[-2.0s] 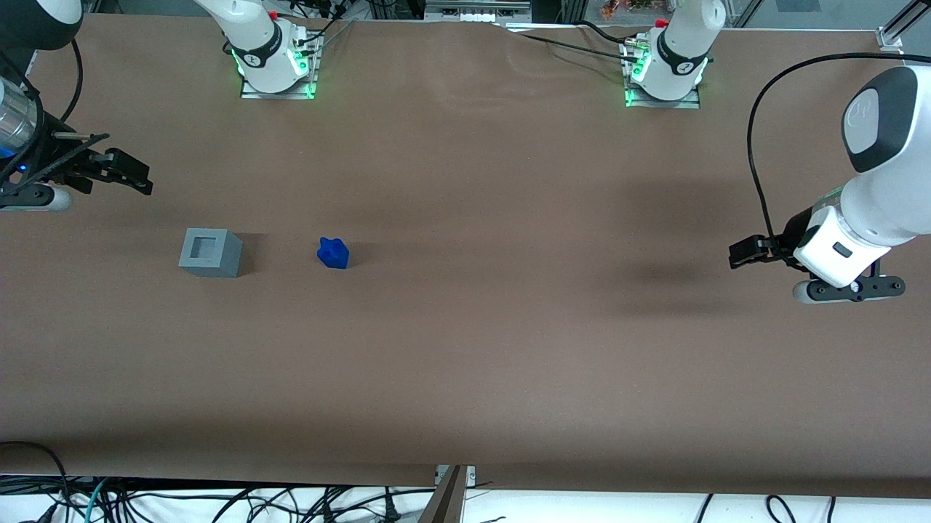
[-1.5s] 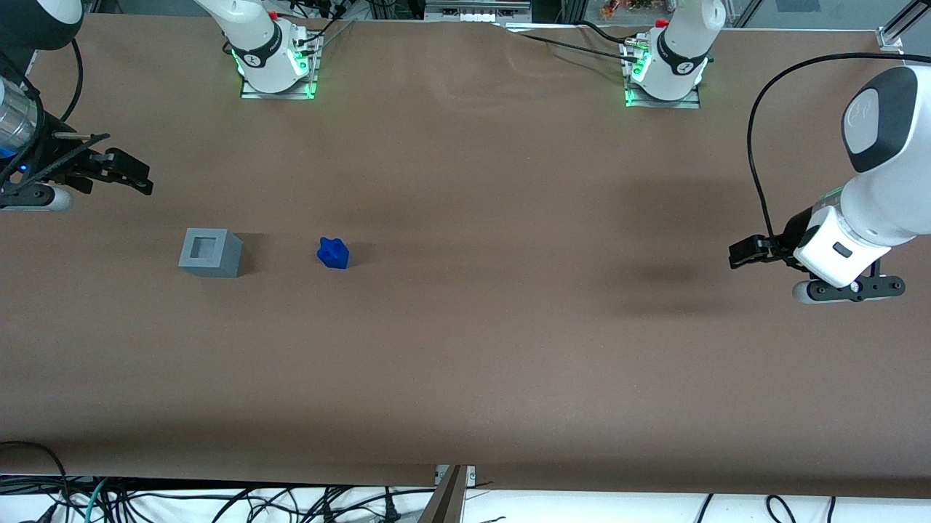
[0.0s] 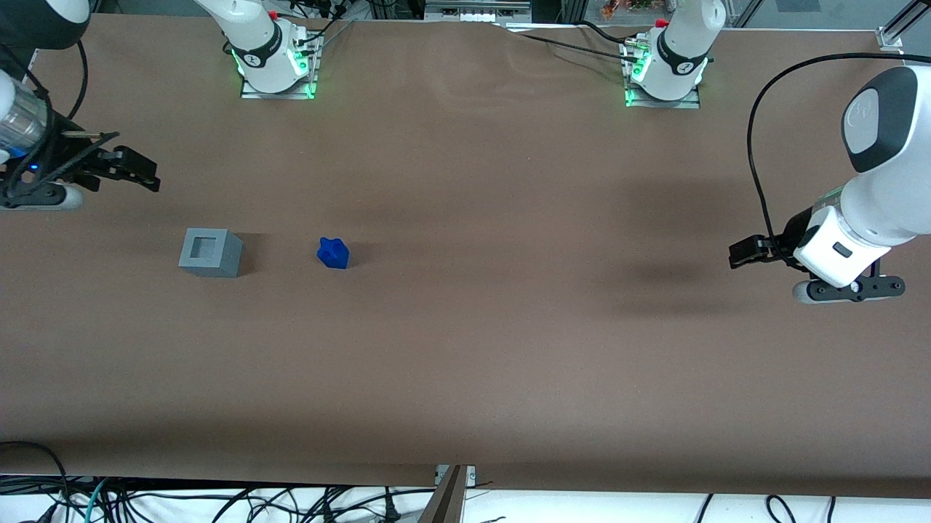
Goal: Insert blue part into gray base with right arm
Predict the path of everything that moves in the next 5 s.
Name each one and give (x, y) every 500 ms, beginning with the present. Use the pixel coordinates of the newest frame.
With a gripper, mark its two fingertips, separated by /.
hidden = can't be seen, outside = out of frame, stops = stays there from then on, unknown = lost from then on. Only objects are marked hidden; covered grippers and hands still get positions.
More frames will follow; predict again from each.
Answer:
blue part: (333, 253) (333, 253) (333, 253) (333, 253) (333, 253) (333, 254) (305, 252) (269, 250) (225, 249) (187, 248) (191, 245)
gripper: (100, 187)/(155, 187) (189, 202)/(240, 201) (270, 232)/(313, 235) (297, 254)/(336, 258) (312, 255)/(349, 258) (321, 254)/(342, 256) (316, 255)/(336, 256) (241, 247)/(265, 248) (173, 245)/(198, 246) stops

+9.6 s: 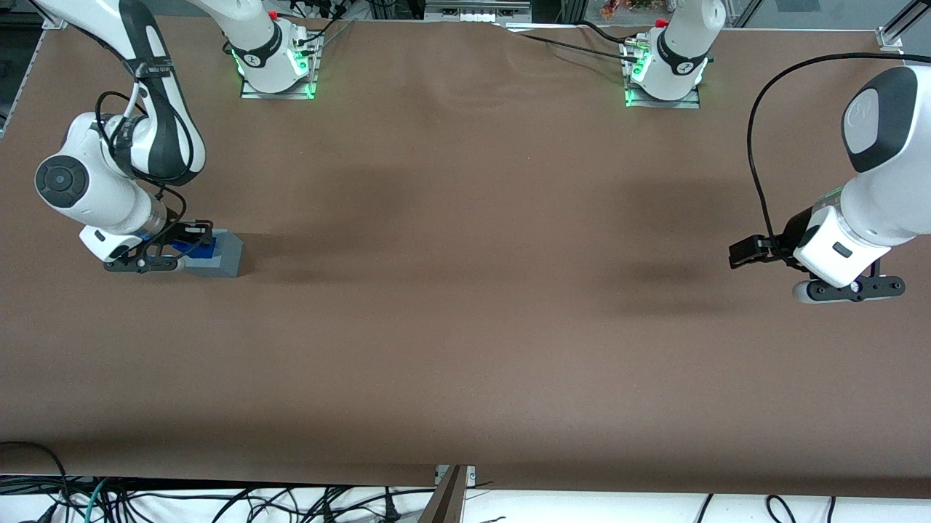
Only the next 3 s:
gripper: (184, 245)/(206, 244) (184, 245)/(206, 244) (188, 243)/(209, 243) (179, 242)/(215, 242) (168, 235)/(209, 235) (111, 207)/(161, 207) (68, 186)/(125, 184)

